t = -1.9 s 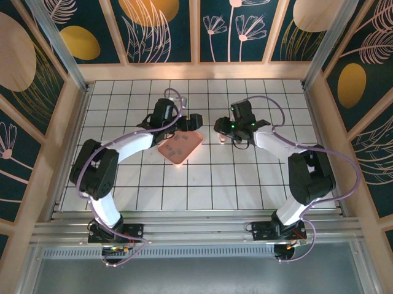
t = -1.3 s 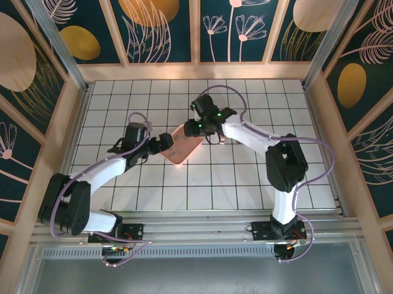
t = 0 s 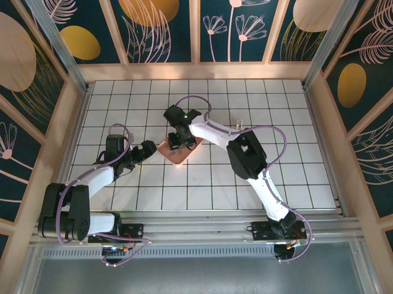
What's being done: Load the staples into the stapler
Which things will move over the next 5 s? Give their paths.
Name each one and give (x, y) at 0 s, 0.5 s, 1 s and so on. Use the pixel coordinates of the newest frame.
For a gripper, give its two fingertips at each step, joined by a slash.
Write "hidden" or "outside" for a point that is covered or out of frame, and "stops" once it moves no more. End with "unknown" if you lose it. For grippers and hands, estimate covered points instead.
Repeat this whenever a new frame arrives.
strip of staples: (179, 151) (179, 151) (178, 151) (177, 151) (188, 145) (217, 153) (241, 160) (247, 160) stops
robot's left gripper: (141, 157)/(155, 147) (140, 157)/(153, 147) (140, 157)/(154, 147) (140, 154)/(153, 144) (140, 144)/(153, 135) (169, 135)/(185, 131) (186, 136)/(204, 135) stops
robot's right gripper: (174, 148)/(183, 146) (176, 150)/(182, 148) (178, 151)/(182, 150) (178, 149)/(181, 148) (181, 137)/(184, 137) (216, 149)/(219, 149) (241, 161)/(244, 161) (245, 158)/(249, 159) (245, 149)/(252, 150) (244, 156)/(250, 156) (244, 158)/(249, 159)

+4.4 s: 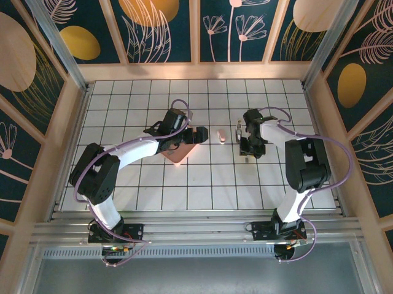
strip of staples: (247, 160) (247, 160) (247, 157) (247, 152) (242, 142) (239, 138) stops
robot's left gripper: (189, 135)/(206, 134) (189, 135)/(206, 134) (189, 135)/(206, 134) (187, 130)/(204, 129) (189, 124)/(206, 123) (192, 125)/(209, 124) stops
robot's right gripper: (244, 155)/(250, 156) (244, 157)/(249, 158) (246, 159)/(249, 159) (246, 146)/(249, 147) (242, 137)/(244, 137) (240, 134)/(242, 135) stops

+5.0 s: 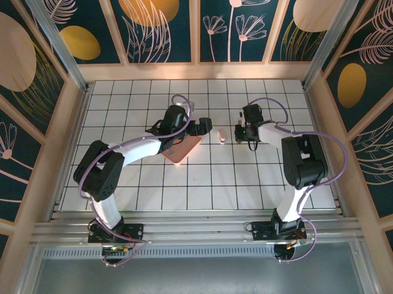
robot's left gripper: (193, 123)/(210, 122) (194, 121)/(211, 121) (194, 122)/(211, 121) (195, 124)/(212, 123) (196, 123)/(213, 123) (195, 123)/(212, 122) (196, 123)/(212, 122) (196, 123)/(212, 122) (198, 121)/(214, 121) (215, 108)/(230, 109) (229, 112)/(241, 114)
robot's right gripper: (239, 135)/(241, 135) (237, 132)/(242, 133) (240, 128)/(245, 129) (239, 135)/(242, 135) (239, 135)/(242, 136) (238, 135)/(242, 136) (239, 136)/(241, 136) (240, 138)/(242, 139) (245, 138)/(249, 139) (254, 139)/(256, 142) (246, 146)/(249, 150)

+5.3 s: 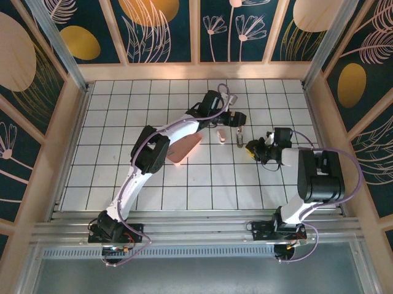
robot's left gripper: (235, 117)/(246, 119) (240, 121)/(249, 123) (244, 126)/(252, 129) (246, 128)/(254, 132) (246, 134)/(253, 139) (240, 131)/(249, 136) (215, 133)/(226, 132) (204, 136)/(216, 135) stops
robot's right gripper: (245, 147)/(247, 150) (244, 147)/(246, 150) (244, 147)/(246, 150) (243, 147)/(245, 150) (243, 148)/(245, 150) (247, 143)/(250, 147) (247, 129)/(253, 132) (238, 132)/(245, 134) (239, 137)/(244, 139) (239, 141)/(244, 142) (240, 143)/(244, 144)

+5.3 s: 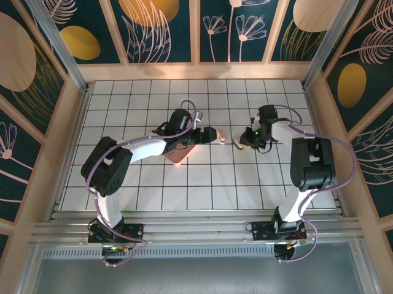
beige stapler: (238, 143) (238, 143) (238, 142) (238, 142) (237, 142) (238, 141) (240, 137) (242, 134) (240, 134) stops
robot's left gripper: (205, 137)/(216, 135) (205, 136)/(217, 134) (205, 136)/(217, 134) (205, 136)/(217, 134) (205, 136)/(217, 134) (205, 136)/(217, 134) (205, 136)/(217, 134) (204, 136)/(216, 135) (204, 136)/(216, 134) (187, 122)/(202, 120) (118, 102)/(140, 96)
robot's right gripper: (241, 144)/(245, 145) (242, 140)/(248, 143) (233, 136)/(241, 136) (234, 141)/(242, 140) (234, 139)/(243, 138) (234, 141)/(242, 140) (238, 140)/(242, 140) (240, 131)/(244, 131) (236, 132)/(242, 133) (241, 120)/(251, 121) (261, 103)/(283, 106)

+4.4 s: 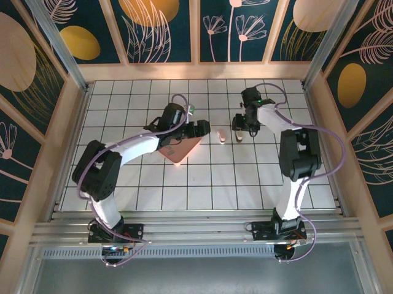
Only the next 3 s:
robot's left gripper: (195, 130)/(209, 127) (128, 101)/(148, 95) (101, 123)/(124, 116) (100, 142)/(122, 136) (98, 138)/(119, 131) stops
robot's right gripper: (236, 128)/(246, 129) (258, 98)/(279, 101) (274, 117)/(295, 122) (270, 126)/(289, 130) (261, 134)/(282, 135) (264, 131)/(285, 133) (264, 131)/(285, 133)

